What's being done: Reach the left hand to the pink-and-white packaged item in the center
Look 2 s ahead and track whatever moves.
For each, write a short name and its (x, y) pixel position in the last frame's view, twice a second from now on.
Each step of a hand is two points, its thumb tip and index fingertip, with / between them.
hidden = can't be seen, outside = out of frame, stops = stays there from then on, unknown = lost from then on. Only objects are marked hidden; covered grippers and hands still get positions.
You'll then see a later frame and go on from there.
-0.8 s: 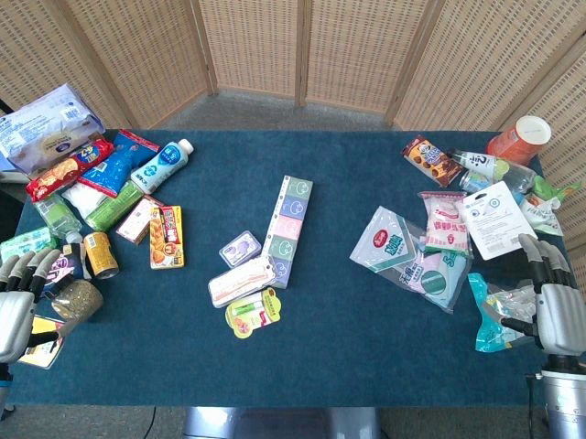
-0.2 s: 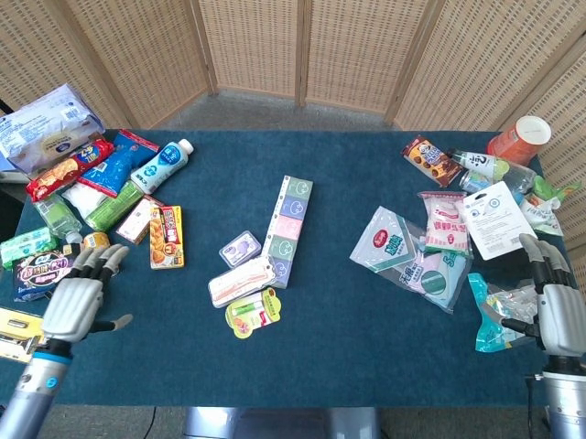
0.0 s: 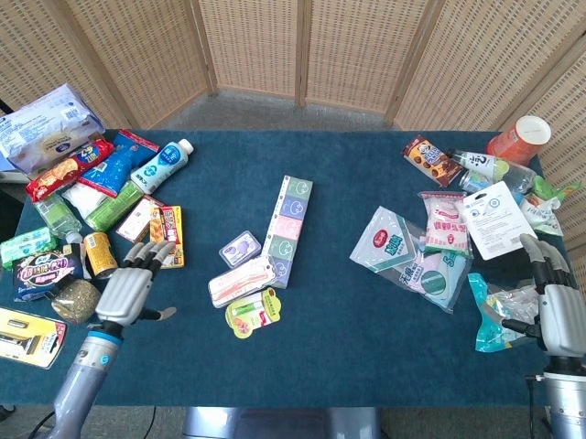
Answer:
pink-and-white package: (243, 281) (243, 281) (244, 278) (233, 276) (210, 252)
small purple box: (240, 250) (240, 250) (241, 252) (241, 260) (233, 276)
left robot hand: (175, 310)/(173, 243) (236, 305)/(235, 244) (248, 299)/(249, 252) (242, 290)/(238, 249) (221, 265)/(212, 223)

